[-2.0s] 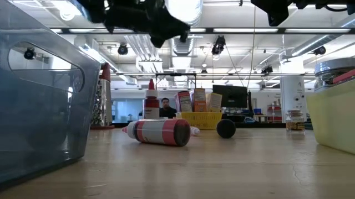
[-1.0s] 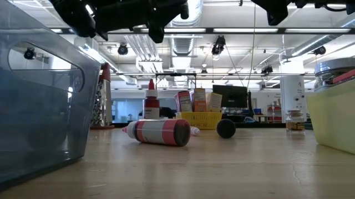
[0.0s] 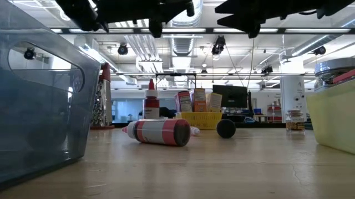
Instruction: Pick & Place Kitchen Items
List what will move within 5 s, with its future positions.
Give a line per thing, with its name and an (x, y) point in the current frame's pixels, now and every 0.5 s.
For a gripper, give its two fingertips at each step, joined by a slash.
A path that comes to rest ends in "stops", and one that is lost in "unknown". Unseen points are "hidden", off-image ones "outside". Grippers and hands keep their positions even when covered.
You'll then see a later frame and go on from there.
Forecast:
small gray bottle with black cap: hidden hidden hidden hidden hidden hidden (213, 4) (213, 7) (204, 25) (186, 35) (185, 36)
robot's left gripper: (193, 4)/(193, 0) (214, 0)/outside (215, 2)/outside (215, 2)/outside (215, 2)/outside (216, 2)/outside outside (207, 14)/(209, 1) outside (180, 23)/(178, 8) (182, 40)/(180, 25)
robot's right gripper: (215, 10)/(217, 21) (211, 9)/(212, 22) (211, 8)/(212, 18) (211, 10)/(212, 17) (211, 12)/(212, 15) (211, 12)/(212, 15) (211, 11)/(212, 14) (212, 12)/(212, 16) (207, 31)/(207, 34) (190, 41)/(189, 44) (187, 41)/(187, 44)

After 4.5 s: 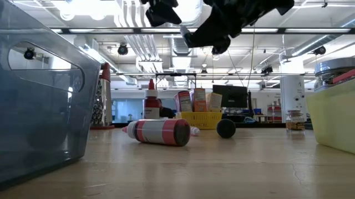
small gray bottle with black cap: (186, 35) (185, 36) (183, 37) (182, 37) (174, 38) (135, 36) (93, 23) (58, 2) hidden hidden hidden
robot's left gripper: (180, 23)/(178, 8) (182, 40)/(180, 25) (184, 40)/(182, 27) (183, 38)/(182, 34) (182, 39)/(181, 35) (128, 39)/(126, 35) (97, 22)/(92, 18) outside outside outside outside
robot's right gripper: (190, 41)/(189, 44) (187, 41)/(187, 44) (187, 42)/(187, 44) (187, 42)/(187, 45) (185, 36)/(185, 43) (212, 62)/(214, 65) (246, 48)/(240, 54) (271, 23)/(266, 29) outside/(290, 2) outside outside

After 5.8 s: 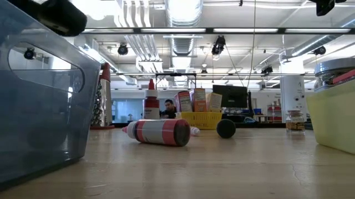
robot's left gripper: outside outside outside outside outside outside outside outside (135, 4)/outside (192, 39)/(189, 36) (195, 68)/(192, 67)

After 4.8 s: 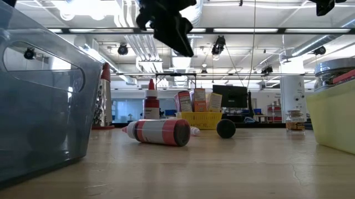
small orange bottle with white cap: (189, 130) (189, 130) (189, 130) (189, 130) (189, 130) (185, 130) hidden hidden (181, 130) (181, 130) (178, 129)
dark red squeeze bottle with red nozzle: (151, 106) (151, 106) (156, 106) (165, 106) (164, 106) (154, 108) (129, 126) stops
robot's left gripper: (191, 55)/(188, 54) (186, 96)/(183, 96) (189, 109)/(185, 110) (198, 107)/(194, 108) (199, 108)/(194, 110) (198, 122)/(193, 123) (198, 117)/(194, 118) (186, 115)/(188, 115) (179, 117)/(183, 117) (176, 122)/(183, 122) (176, 135)/(180, 136)

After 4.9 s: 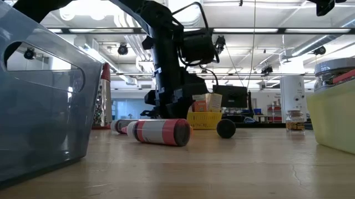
small orange bottle with white cap: (180, 130) (172, 122) (168, 102) (168, 66) (168, 30) (175, 28) (184, 33) (197, 36) (200, 36) stops
robot's left gripper: (175, 135)/(181, 136) (177, 135)/(180, 136) (161, 100)/(163, 99) (170, 35)/(171, 31) (165, 30)/(165, 26) (171, 34)/(171, 30) (179, 39)/(179, 37) (191, 47)/(192, 46) (196, 41)/(196, 39) stops
robot's right gripper: outside outside outside outside (255, 0)/(249, 12) (224, 9)/(218, 21) (206, 15)/(202, 27) (204, 26)/(201, 37) (203, 31)/(202, 40) (203, 31)/(201, 38) (202, 32)/(201, 37)

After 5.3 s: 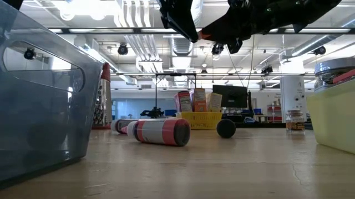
small orange bottle with white cap: (200, 35) (201, 35) (202, 35) (203, 38) (205, 39) (205, 35) (203, 24) (205, 12) (206, 3) stops
robot's left gripper: (195, 41)/(196, 40) (195, 41)/(196, 39) (195, 43)/(198, 36) (187, 44)/(189, 38) (173, 34)/(177, 30) (170, 35)/(177, 26) (170, 21)/(174, 6) (185, 16)/(188, 2) (206, 6)/outside (205, 6)/outside (207, 5)/outside
robot's right gripper: (201, 32)/(201, 35) (201, 32)/(201, 35) (201, 32)/(201, 35) (202, 35)/(202, 38) (203, 37)/(203, 39) (203, 33)/(203, 36) (201, 20)/(200, 24) (206, 1)/(205, 6) stops

